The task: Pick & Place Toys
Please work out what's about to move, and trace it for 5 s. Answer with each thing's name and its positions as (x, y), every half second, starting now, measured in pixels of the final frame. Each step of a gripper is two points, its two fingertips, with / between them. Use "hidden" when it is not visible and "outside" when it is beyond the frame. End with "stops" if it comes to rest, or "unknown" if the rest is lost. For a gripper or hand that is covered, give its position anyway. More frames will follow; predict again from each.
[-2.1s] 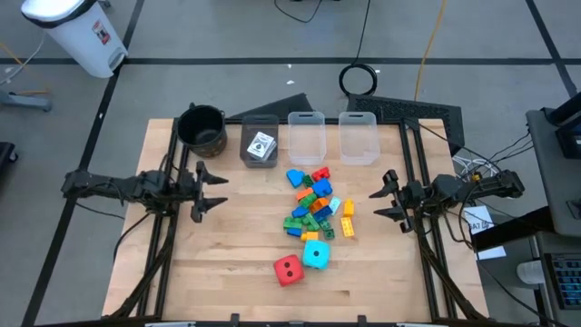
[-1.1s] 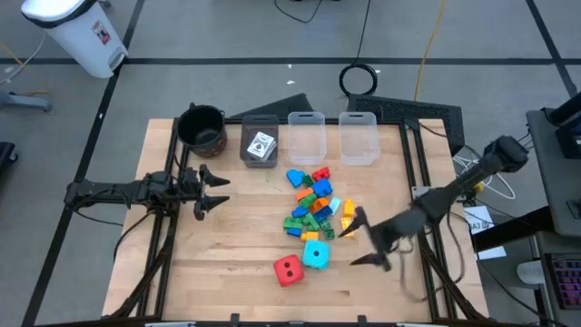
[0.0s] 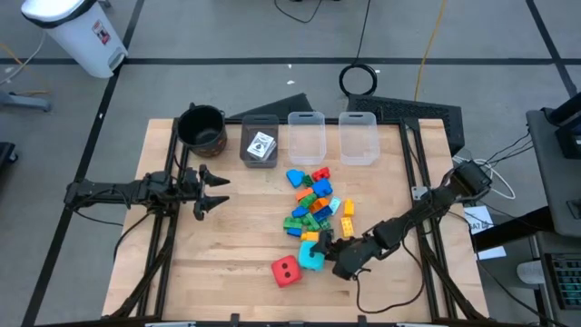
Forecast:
turquoise foam die: (311, 255) (308, 244) (305, 232) (303, 208) (306, 148) (305, 133) (304, 124) (306, 125) (308, 129) stops
robot's right gripper: (324, 258)/(315, 252) (322, 258)/(318, 255) (322, 252)/(320, 250) (315, 207)/(314, 205) (317, 144)/(317, 143) (312, 133)/(312, 132) (310, 129)/(311, 126) (309, 129)/(310, 122) (305, 130)/(306, 124) (307, 143)/(308, 139) (344, 153)/(344, 153)

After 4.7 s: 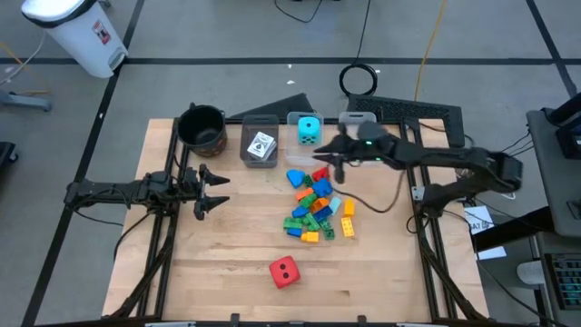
robot's left gripper: (230, 180)/(230, 197) (230, 180)/(230, 197) (229, 178)/(229, 195) (227, 171)/(227, 185) (231, 171)/(233, 183) (231, 171)/(236, 176) (236, 180)/(242, 185) (245, 190)/(248, 197) (265, 227)/(268, 245) (283, 251)/(287, 272) (281, 257)/(286, 276)
robot's right gripper: (317, 152)/(317, 150) (357, 157)/(357, 156) (369, 165)/(369, 165) (367, 173)/(367, 172) stops

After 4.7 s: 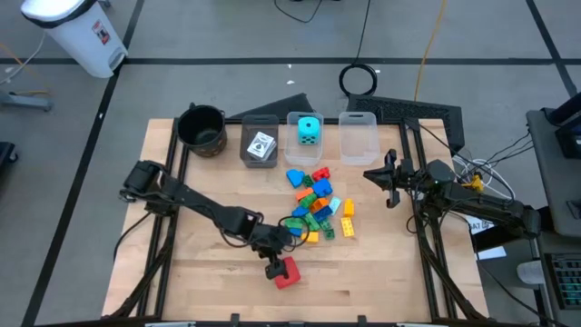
red foam die: (285, 272) (286, 273) (293, 239) (301, 205) (308, 162) (304, 146) (303, 144) (308, 146) stops
robot's left gripper: (282, 254)/(287, 274) (281, 260)/(284, 273) (283, 262)/(284, 269) (292, 231)/(293, 239) (304, 152)/(305, 159) (305, 137)/(304, 143) (306, 134)/(305, 144) (309, 126)/(310, 145) (251, 138)/(250, 158) (231, 164)/(233, 182) (220, 159)/(225, 175)

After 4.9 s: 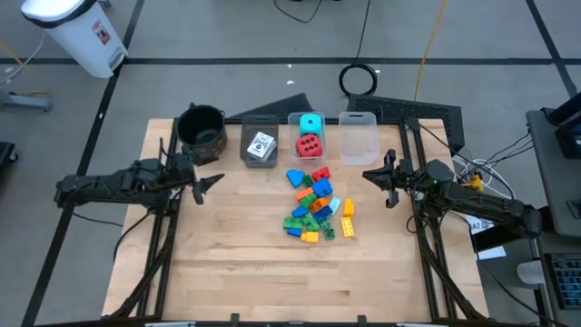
robot's right gripper: (365, 173)/(365, 173) (365, 173)/(365, 173) (365, 173)/(365, 173) (366, 172)/(366, 172) (376, 174)/(376, 174) (351, 192)/(351, 192) (335, 208)/(337, 195) (347, 213)/(348, 197) (346, 213)/(346, 201) (347, 209)/(347, 202) (349, 201)/(349, 200)

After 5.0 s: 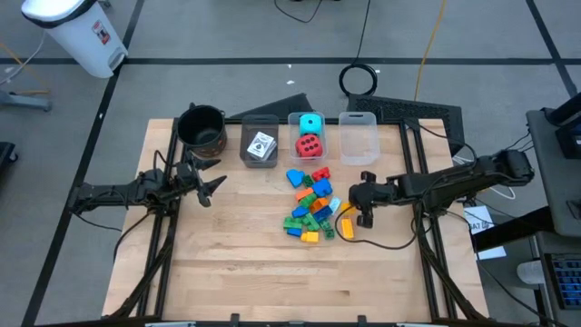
small yellow block: (348, 206) (349, 196) (350, 190) (348, 190) (347, 186) (343, 162) (347, 136) (350, 126) (346, 130) stops
robot's right gripper: (349, 201)/(349, 200) (349, 189)/(349, 189) (349, 188)/(350, 176) (352, 192)/(351, 182) (350, 192)/(350, 187) (345, 170)/(347, 165) (352, 136)/(355, 132) (350, 132)/(353, 129) (347, 130)/(354, 123) (346, 174)/(351, 164) (344, 240)/(344, 230)

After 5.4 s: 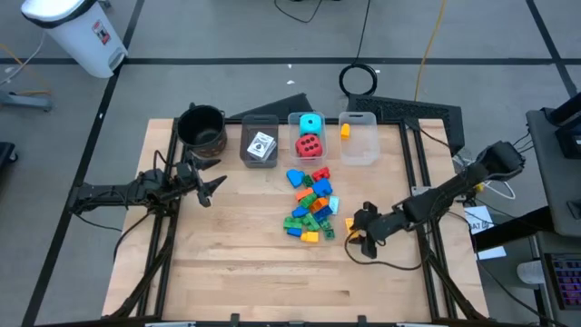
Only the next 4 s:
long yellow brick: (352, 228) (353, 229) (352, 227) (348, 214) (348, 211) (347, 211) (346, 211) (343, 201) (347, 160)
robot's right gripper: (349, 240)/(349, 229) (352, 225)/(357, 216) (352, 224)/(355, 214) (340, 211)/(343, 200) (347, 213)/(351, 204) (344, 217)/(351, 206) (345, 218)/(349, 208) (345, 214)/(346, 212) (344, 161)/(346, 159)

